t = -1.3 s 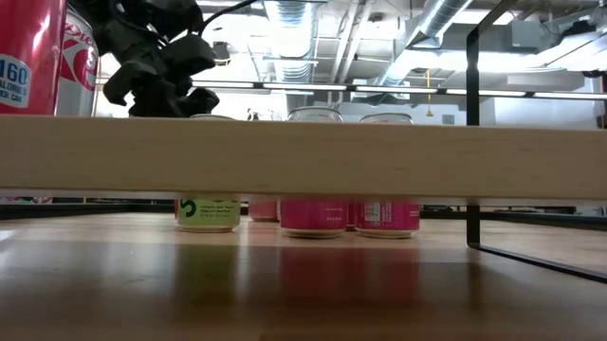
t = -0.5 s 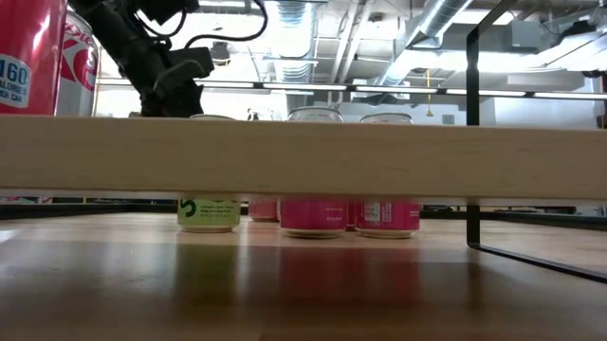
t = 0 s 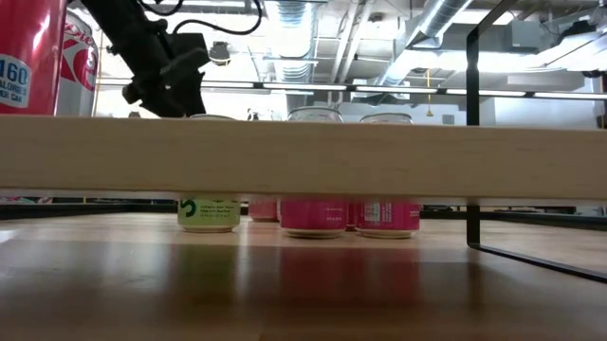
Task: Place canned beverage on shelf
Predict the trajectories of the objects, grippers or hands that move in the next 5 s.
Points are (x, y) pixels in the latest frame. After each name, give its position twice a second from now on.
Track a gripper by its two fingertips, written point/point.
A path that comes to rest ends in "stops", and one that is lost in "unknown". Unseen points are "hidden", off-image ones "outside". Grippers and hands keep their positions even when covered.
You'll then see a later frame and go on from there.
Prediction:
red strawberry Fanta can: hidden hidden hidden (193, 178) (193, 178) (193, 178) (193, 178) (193, 178) (192, 178) (193, 163) (205, 86)
left gripper: (211, 145)/(196, 152) (211, 151)/(191, 156) (211, 156)/(185, 160) (209, 159)/(180, 161) (206, 98)/(192, 92) (194, 113)/(206, 118) (186, 136)/(212, 142) (184, 148)/(212, 152) (182, 155)/(210, 158) (185, 138)/(208, 141) (203, 75)/(211, 80)

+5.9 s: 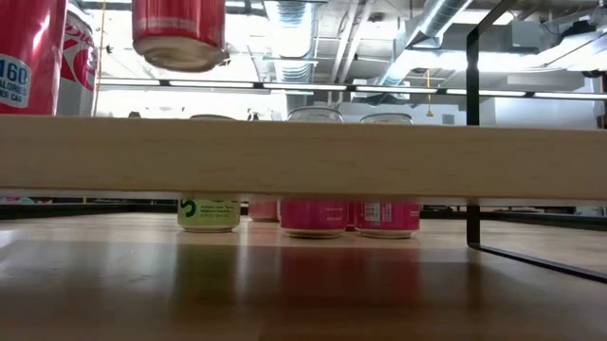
red strawberry Fanta can: (179, 8) (146, 11) (125, 23) (117, 27) (112, 36) (105, 39) (101, 38) (104, 51) (104, 60) stops

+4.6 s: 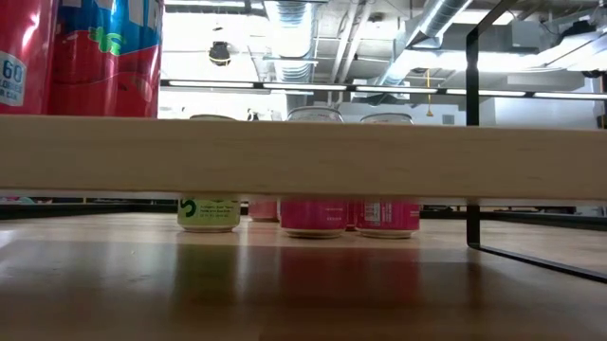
red strawberry Fanta can: (341, 175) (341, 175) (341, 175) (341, 174) (338, 168) (320, 132) (281, 49) (263, 4) (270, 28) (263, 38) (257, 40)
left gripper: outside (284, 23)/(275, 21) (322, 76)/(313, 78) (349, 121)/(344, 126) (336, 135)/(346, 139) (328, 143)/(347, 147) outside outside outside outside outside

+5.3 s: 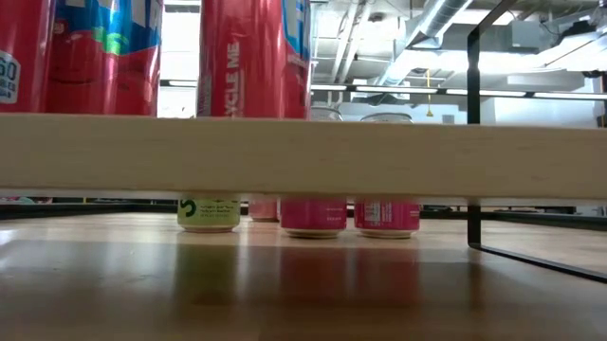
red strawberry Fanta can: (255, 59) (255, 60) (255, 60) (255, 60) (255, 60) (255, 60) (255, 60) (255, 60) (257, 58) (265, 54) (290, 49)

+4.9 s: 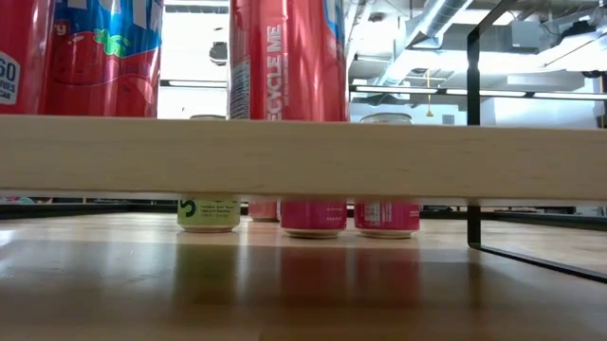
red strawberry Fanta can: (104, 60) (104, 60) (104, 60) (104, 60) (104, 60) (104, 60) (104, 60) (104, 60) (96, 54) (91, 50) (91, 50)
red strawberry Fanta can: (288, 49) (295, 48) (320, 42) (320, 33) (308, 21) (229, 4) (154, 40) (163, 36) (167, 41) (165, 55) (157, 59)

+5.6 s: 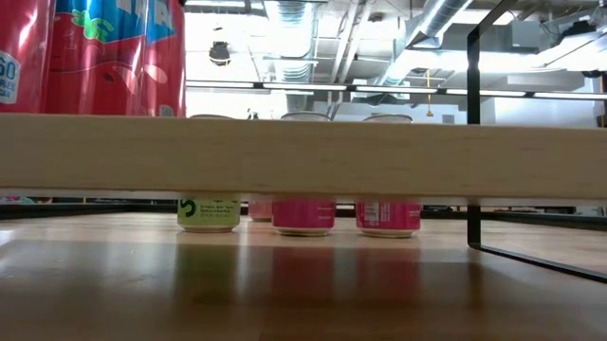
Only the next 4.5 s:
red strawberry Fanta can: (146, 63) (148, 68) (150, 73) (153, 78) (152, 78) (156, 84) stops
right gripper: (116, 8)/(177, 11) (118, 12)/(180, 16) (120, 16)/(182, 21) (121, 21)/(184, 26) (119, 20)/(184, 25) (113, 19)/(194, 25) (100, 19)/(218, 29) outside outside (361, 79)/(367, 81)

